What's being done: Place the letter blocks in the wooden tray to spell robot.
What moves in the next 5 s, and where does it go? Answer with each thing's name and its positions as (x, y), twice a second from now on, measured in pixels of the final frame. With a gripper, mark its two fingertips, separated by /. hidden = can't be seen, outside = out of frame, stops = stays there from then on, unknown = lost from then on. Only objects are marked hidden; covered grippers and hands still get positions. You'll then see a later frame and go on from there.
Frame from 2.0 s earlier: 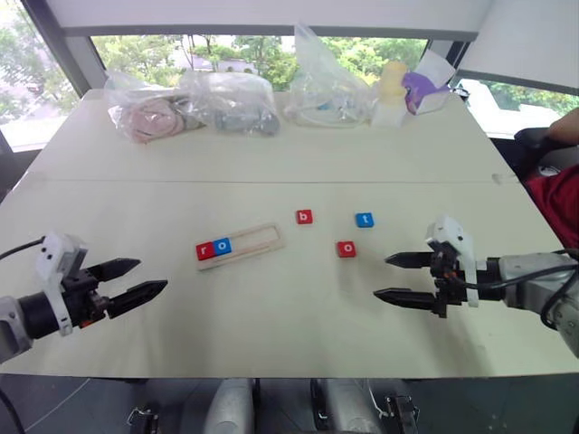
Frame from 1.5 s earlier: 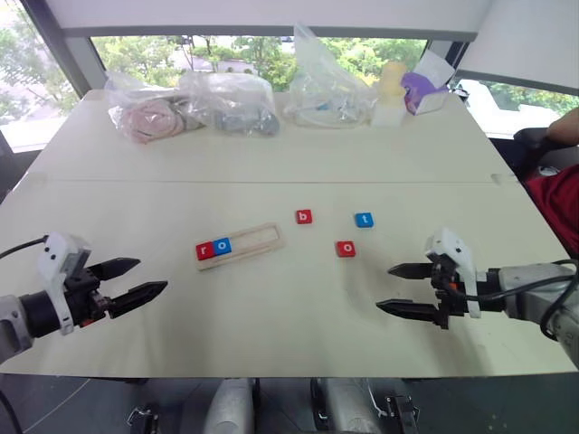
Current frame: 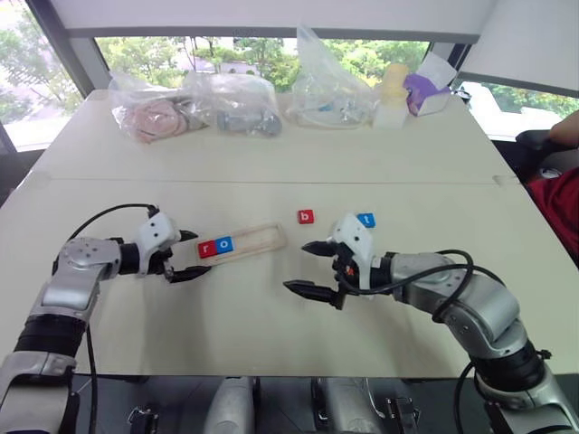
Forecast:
wooden tray: (242, 246) (245, 246) (255, 250) (263, 256) (259, 256) stops
red letter r block: (207, 249) (212, 249) (222, 249) (231, 250) (227, 252) stops
blue letter o block: (224, 245) (230, 244) (240, 247) (249, 251) (245, 252) stops
red letter b block: (306, 217) (308, 217) (306, 217) (304, 217) (301, 216) (305, 217) (348, 223) (391, 228) (391, 250) (384, 258) (385, 265)
red letter o block: hidden hidden (348, 249) (346, 249) hidden hidden hidden (337, 246) stops
blue letter t block: (365, 221) (368, 221) hidden (364, 220) (360, 219) stops
left gripper: (198, 236)/(212, 268) (208, 238)/(217, 267) (219, 236)/(225, 268) (229, 236)/(230, 271) (195, 222)/(203, 259) (181, 216)/(195, 254) (211, 217)/(224, 257) (241, 218)/(252, 259) (246, 227)/(255, 270) (249, 234)/(256, 278) (253, 245)/(258, 290)
right gripper: (301, 248)/(282, 283) (314, 246)/(294, 279) (334, 233)/(311, 262) (349, 227)/(324, 252) (323, 215)/(296, 234) (314, 210)/(290, 225) (356, 218)/(336, 230) (398, 225)/(381, 234) (407, 244)/(388, 258) (410, 247)/(391, 268) (405, 251)/(388, 279)

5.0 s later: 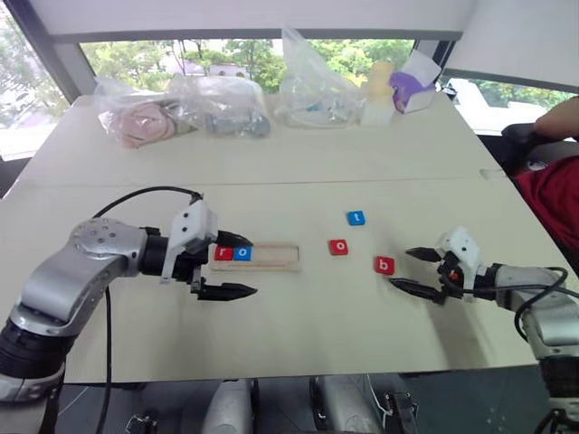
red letter b block: (385, 265) (383, 266) (309, 217) (286, 233) (262, 250) stops
left gripper: (253, 245)/(258, 290) (249, 244)/(254, 288) (199, 237)/(211, 275) (198, 241)/(210, 279) (197, 244)/(210, 283) (205, 240)/(218, 279) (215, 234)/(228, 274) (233, 231)/(246, 270) (244, 229)/(256, 269) (251, 230)/(263, 270) (256, 233)/(266, 274)
right gripper: (405, 251)/(388, 279) (388, 259)/(382, 276) (316, 212)/(308, 229) (292, 226)/(285, 244) (269, 240)/(261, 259) (289, 228)/(276, 248) (314, 214)/(293, 235) (353, 210)/(321, 231) (352, 227)/(329, 243) (352, 237)/(335, 251) (364, 235)/(341, 251)

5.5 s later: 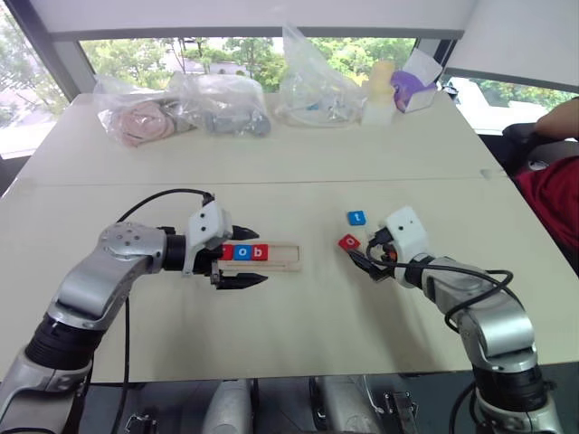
red letter o block: (349, 243) (352, 240) (356, 237) (371, 252) (365, 269) (365, 267) (362, 269) (309, 228) (282, 243) (278, 252) (276, 251)
left gripper: (260, 236)/(269, 278) (257, 237)/(267, 277) (254, 238)/(265, 278) (258, 240)/(265, 283) (257, 244)/(261, 288) (256, 253)/(258, 303) (248, 256)/(252, 304) (209, 243)/(217, 283) (210, 245)/(220, 284) stops
right gripper: (375, 233)/(347, 250) (369, 232)/(344, 247) (364, 231)/(348, 241) (389, 227)/(368, 241) (399, 217)/(372, 241) (373, 247)/(371, 287) (363, 261)/(365, 280) (313, 221)/(309, 239) (287, 233)/(282, 253) (283, 240)/(279, 263) (279, 234)/(275, 269)

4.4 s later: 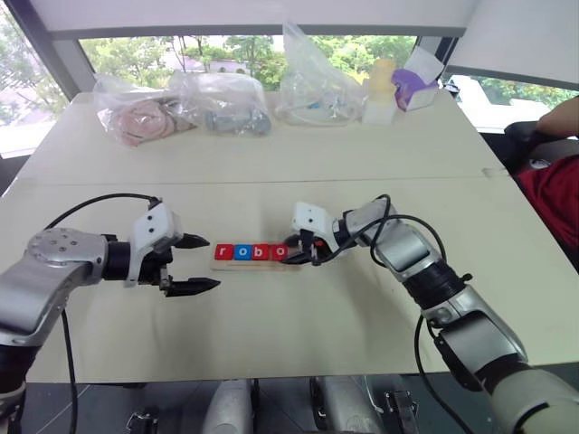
left gripper: (210, 243)/(221, 282) (210, 242)/(222, 281) (210, 244)/(222, 283) (211, 246)/(223, 284) (212, 241)/(224, 280) (212, 241)/(224, 278) (212, 241)/(224, 278) (215, 238)/(228, 276) (219, 237)/(232, 274) (218, 237)/(231, 274) (222, 231)/(235, 268)
right gripper: (284, 241)/(280, 261) (279, 234)/(275, 270) (278, 235)/(274, 262) (278, 235)/(272, 253) (283, 238)/(277, 258) (281, 236)/(276, 262) (293, 218)/(284, 249) (308, 206)/(293, 240) (309, 212)/(293, 246) (303, 214)/(290, 248) (318, 208)/(301, 238)

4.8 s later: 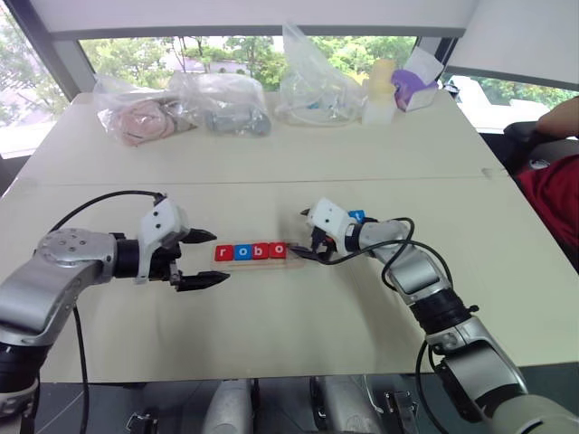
blue letter t block: (356, 217) (358, 218) (359, 219) (358, 217) (362, 228) (364, 253) (365, 261) (366, 261) (358, 257) (322, 243) (302, 244)
left gripper: (217, 238)/(230, 275) (230, 220)/(242, 259) (245, 203)/(257, 242) (258, 194)/(270, 232) (259, 203)/(270, 241) (264, 219)/(272, 260) (261, 235)/(266, 278) (251, 244)/(255, 289) (243, 241)/(249, 284) (225, 239)/(234, 280) (227, 242)/(236, 284)
right gripper: (300, 213)/(288, 248) (344, 201)/(321, 223) (376, 194)/(346, 207) (367, 207)/(344, 218) (368, 225)/(352, 231) (374, 246)/(349, 249) (376, 245)/(349, 260) (370, 241)/(361, 274) (357, 244)/(354, 269) (323, 235)/(320, 254) (302, 235)/(301, 254)

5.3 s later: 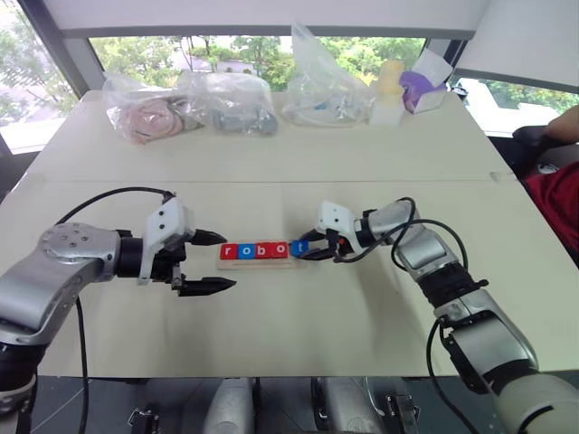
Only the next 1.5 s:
left gripper: (227, 241)/(237, 282) (218, 238)/(231, 277) (206, 236)/(223, 271) (199, 234)/(218, 268)
right gripper: (300, 238)/(299, 258) (307, 228)/(300, 251) (319, 216)/(306, 243) (327, 208)/(309, 238)

